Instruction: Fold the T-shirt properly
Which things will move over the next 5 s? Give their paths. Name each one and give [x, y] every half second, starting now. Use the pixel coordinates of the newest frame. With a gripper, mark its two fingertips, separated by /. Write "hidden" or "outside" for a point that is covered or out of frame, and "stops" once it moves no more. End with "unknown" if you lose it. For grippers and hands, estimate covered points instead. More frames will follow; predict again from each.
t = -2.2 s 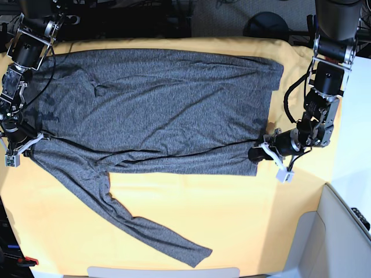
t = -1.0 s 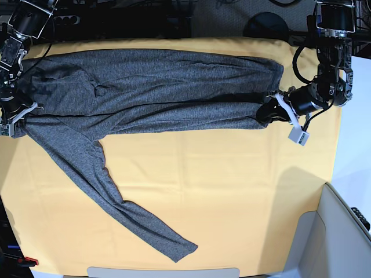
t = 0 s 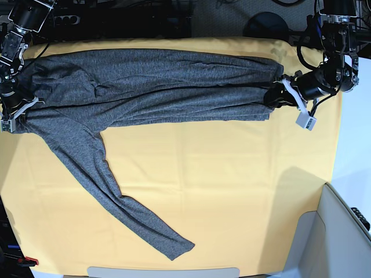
grey long-sleeved T-shirt: [136, 104] [135, 104] [135, 104] [134, 104] [134, 104] [134, 103] [139, 98] stops
robot's left gripper: [266, 102]/[265, 101] [270, 102]/[262, 99] [270, 110]/[263, 107] [271, 115]/[264, 112] [271, 115]/[263, 112] [270, 115]/[263, 112] [266, 115]/[259, 112] [265, 115]/[257, 113] [265, 115]/[257, 112] [261, 114]/[254, 111] [260, 113]/[253, 110]
robot's right gripper: [26, 120]/[25, 120] [30, 123]/[18, 122] [30, 172]/[16, 169] [77, 184]/[64, 181] [87, 175]/[75, 173] [86, 170]/[85, 170] [91, 135]/[90, 135] [106, 93]/[105, 93] [114, 85]/[109, 87] [103, 95]/[87, 102] [98, 122]/[81, 125]

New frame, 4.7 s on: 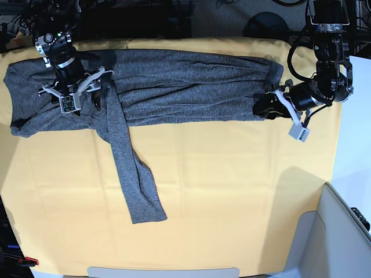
robot's left gripper: [260, 113]/[253, 110] [260, 113]/[253, 110] [260, 113]/[253, 110] [260, 114]/[253, 111] [261, 114]/[254, 111] [261, 115]/[254, 112] [261, 116]/[254, 113] [261, 116]/[254, 113] [261, 115]/[254, 112] [268, 123]/[261, 121] [293, 133]/[287, 131]
robot's right gripper: [100, 105]/[83, 110] [98, 139]/[80, 142] [101, 154]/[84, 156] [109, 184]/[94, 181] [137, 205]/[125, 200] [112, 199]/[102, 191] [128, 198]/[118, 190] [137, 195]/[127, 187] [142, 193]/[135, 188] [173, 174]/[172, 174] [198, 134]/[197, 135]

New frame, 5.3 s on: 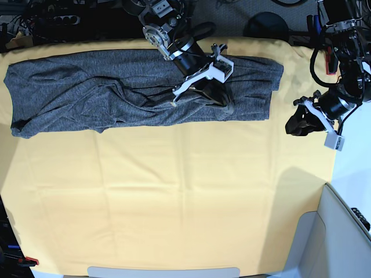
robot's left gripper: [293, 132]/[286, 130] [291, 124]/[285, 122] [292, 126]/[285, 124] [292, 126]/[285, 124] [292, 126]/[285, 124] [292, 125]/[285, 123] [292, 125]/[285, 123] [291, 124]/[285, 123] [291, 124]/[284, 122] [291, 124]/[284, 122] [295, 106]/[285, 102]
robot's right gripper: [219, 106]/[218, 106] [220, 91]/[220, 92] [235, 84]/[228, 95] [263, 122]/[252, 134] [208, 136]/[207, 136] [192, 121]/[192, 121] [195, 104]/[195, 104] [204, 101]/[203, 101] [237, 84]/[237, 85] [254, 84]/[254, 85] [229, 137]/[227, 138]

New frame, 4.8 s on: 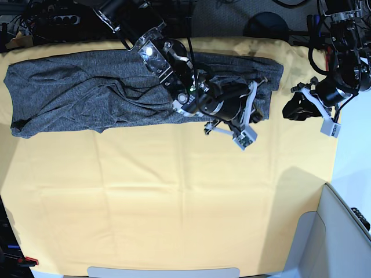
grey long-sleeved T-shirt: [140, 89] [140, 89] [140, 89] [140, 89] [139, 89] [132, 89] [121, 90] [109, 90] [96, 90] [93, 90] [91, 90]
robot's left gripper: [291, 116]/[284, 114] [289, 93]/[279, 89] [281, 93]/[273, 89] [269, 93]/[261, 90] [262, 94]/[255, 91] [253, 92]/[247, 90] [236, 93]/[235, 92] [170, 93]/[169, 92] [136, 102]/[135, 100] [118, 95]/[117, 94] [114, 104]/[113, 103]
robot's right gripper: [260, 106]/[260, 107] [171, 144]/[159, 143] [112, 129]/[101, 125] [108, 129]/[97, 125] [108, 128]/[97, 125] [108, 128]/[97, 124] [56, 115]/[48, 109] [22, 87]/[15, 80] [19, 82]/[12, 74] [22, 79]/[16, 71] [25, 78]/[19, 70]

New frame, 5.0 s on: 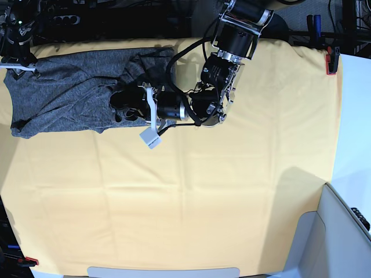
robot's left gripper: [114, 104]/[113, 103] [113, 106]/[112, 104] [96, 99]/[95, 98] [99, 108]/[98, 107] [102, 114]/[95, 107] [92, 122]/[87, 114] [138, 108]/[138, 108] [121, 94]/[120, 93] [93, 74]/[92, 73] [90, 83]/[90, 83] [116, 95]/[115, 95]
robot's right gripper: [25, 78]/[19, 70] [26, 75]/[20, 67] [27, 75]/[20, 67] [30, 73]/[24, 65] [32, 70]/[27, 62] [34, 70]/[28, 62] [38, 70]/[32, 62] stops

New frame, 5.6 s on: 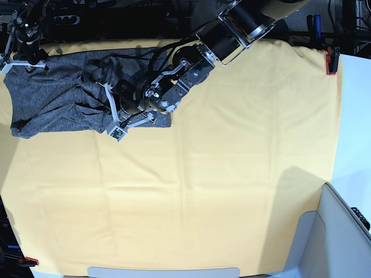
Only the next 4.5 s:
robot's left gripper: [107, 109]/[106, 108] [94, 119]/[94, 118] [104, 124]/[103, 124] [117, 95]/[117, 95] [107, 77]/[106, 77] [87, 64]/[87, 64] [101, 89]/[100, 88] [161, 94]/[153, 89] [209, 91]/[200, 88] [209, 91]/[200, 88]
robot's right gripper: [38, 72]/[32, 64] [38, 71]/[32, 64] [41, 72]/[35, 65] [44, 77]/[38, 69] [44, 76]/[37, 68] [44, 75]/[38, 68] [28, 87]/[21, 80] [2, 98]/outside [10, 102]/[0, 98] [29, 112]/[18, 109]

